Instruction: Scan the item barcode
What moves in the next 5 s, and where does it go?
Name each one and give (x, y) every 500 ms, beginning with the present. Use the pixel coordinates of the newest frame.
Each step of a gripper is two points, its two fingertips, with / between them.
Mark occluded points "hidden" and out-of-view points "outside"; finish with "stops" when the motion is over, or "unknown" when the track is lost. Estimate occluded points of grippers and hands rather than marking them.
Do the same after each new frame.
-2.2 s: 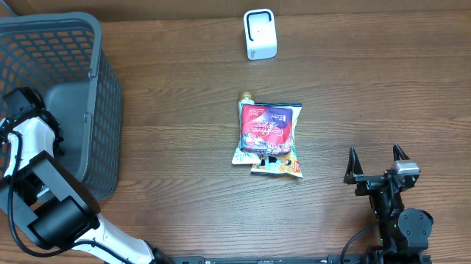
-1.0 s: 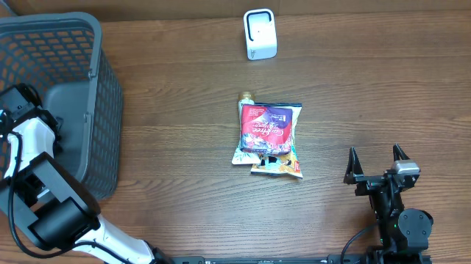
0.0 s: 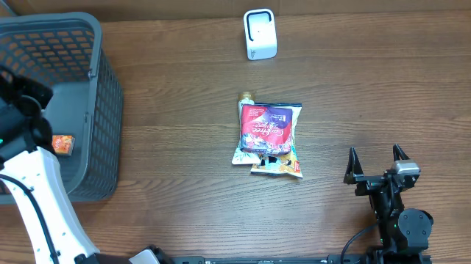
pink and purple Carefree pack: (266, 130) (266, 130) (266, 130) (266, 130) (266, 130) (266, 130) (266, 130) (270, 130) (279, 129) (288, 130) (286, 132)
yellow snack bag with blue edges: (277, 140) (277, 140) (277, 140) (277, 140) (277, 140) (277, 140) (278, 140) (282, 140) (290, 139) (301, 136) (303, 135)
white tube with gold cap: (247, 130) (247, 130) (247, 130) (247, 130) (247, 130) (247, 130) (247, 130) (250, 130) (255, 130) (257, 131) (247, 132)
small orange packet: (62, 144) (62, 144) hidden hidden hidden (181, 81) hidden hidden hidden hidden hidden
robot's left gripper: (21, 95)/(23, 92) (46, 133)/(61, 108) (60, 159)/(69, 129) (67, 146)/(68, 145) (28, 98)/(28, 96) (205, 98)/(206, 97) (230, 124)/(231, 123) (220, 131)/(221, 130) (248, 129)/(249, 128) (264, 135)/(266, 134) (250, 137)/(252, 137)

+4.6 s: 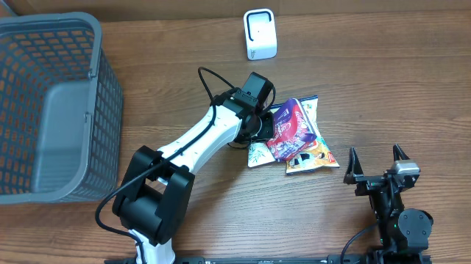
pink and purple Carefree pack: (290, 131) (285, 132) (282, 133) stops
white tube with gold cap: (257, 131) (245, 132) (238, 133) stops
robot's left gripper: (264, 136)/(266, 136) (245, 137)/(247, 137) (236, 128)/(255, 124) (233, 113)/(258, 108) (183, 113)/(222, 107) (64, 138)/(106, 103) (74, 130)/(115, 96) stops
robot's right gripper: (351, 149)/(392, 146) (351, 149)/(392, 146) (351, 149)/(392, 146) (351, 149)/(392, 146) (351, 149)/(392, 146) (351, 149)/(392, 146) (338, 155)/(377, 142) (327, 169)/(365, 134) (310, 119)/(330, 117) (290, 128)/(308, 126) (295, 132)/(296, 132)

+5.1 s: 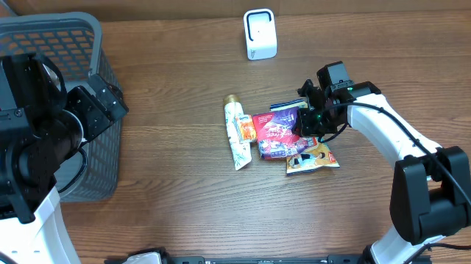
pink and purple Carefree pack: (280, 133) (283, 113) (274, 111) (271, 100) (271, 97) (271, 97) (284, 109) (305, 130) (304, 132) (298, 134) (292, 135)
small orange packet: (245, 128) (256, 130) hidden (269, 127) (269, 126) (269, 126) (269, 126) (268, 125) (267, 125) (263, 124) (260, 123)
robot's right gripper: (295, 133)/(296, 132) (300, 112)/(300, 112) (291, 116)/(291, 116) (289, 109)/(289, 109) (289, 107)/(289, 108) (289, 107)/(289, 107) (292, 114)/(292, 114) (322, 131)/(330, 132) (316, 135)/(342, 140) (303, 139)/(328, 143) (289, 150)/(313, 153)

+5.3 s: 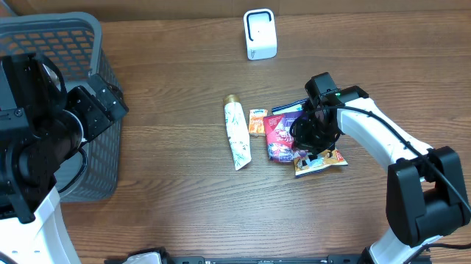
pink and purple Carefree pack: (288, 136) (309, 121) (308, 124) (290, 131) (292, 131) (292, 129) (293, 127) (293, 125) (294, 124) stops
yellow snack bag with blue edges: (309, 137) (313, 138) (314, 138) (314, 138) (314, 137) (315, 136) (316, 136) stops
robot's right gripper: (297, 150)/(300, 150) (318, 138)/(320, 138) (315, 126)/(332, 128) (294, 122)/(330, 119) (260, 138)/(288, 127) (265, 150)/(284, 141) (279, 146)/(288, 142) (280, 140)/(282, 140) (266, 115)/(267, 115) (292, 117)/(292, 117) (327, 106)/(342, 115)

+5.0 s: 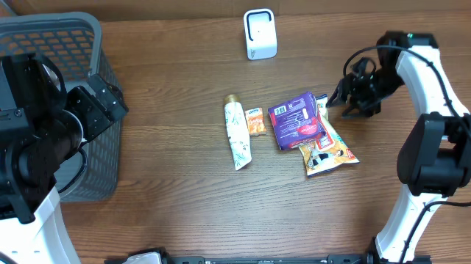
pink and purple Carefree pack: (297, 121) (297, 123) (299, 124) (305, 122) (311, 121) (298, 122) (288, 122) (288, 122) (289, 123) (298, 118) (329, 106)
yellow snack bag with blue edges: (320, 136) (321, 137) (324, 136) (331, 135) (339, 133) stops
robot's right gripper: (327, 106)/(342, 115) (314, 105)/(336, 111) (311, 127)/(326, 130) (329, 123)/(350, 127) (317, 118)/(340, 122) (289, 118)/(308, 125) (314, 107)/(342, 116) (297, 127)/(325, 134) (296, 133)/(320, 140) (305, 135)/(307, 136) (350, 114)/(351, 114)

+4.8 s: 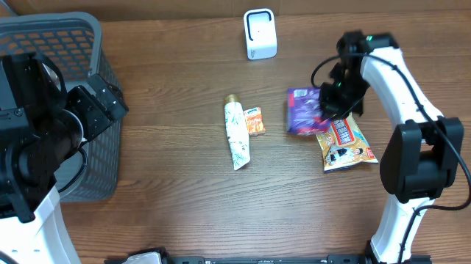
pink and purple Carefree pack: (309, 111) (344, 105) (323, 121) (309, 129) (311, 128) (311, 128) (311, 128) (311, 128) (311, 128) (308, 126) (286, 117)
robot's left gripper: (76, 128)/(116, 94) (76, 128)/(116, 94) (76, 128)/(116, 94) (76, 128)/(116, 94) (76, 128)/(116, 94) (100, 116)/(129, 86) (212, 112)/(242, 103) (275, 133)/(286, 133) (280, 132)/(296, 132) (292, 136)/(292, 136) (249, 96)/(249, 96)
robot's right gripper: (326, 120)/(328, 120) (361, 115)/(364, 115) (327, 127)/(333, 127) (293, 139)/(314, 135) (368, 91)/(409, 109) (431, 86)/(464, 118) (423, 77)/(455, 109) (420, 78)/(454, 108) (417, 78)/(452, 107) (416, 81)/(451, 110) (399, 77)/(435, 104)

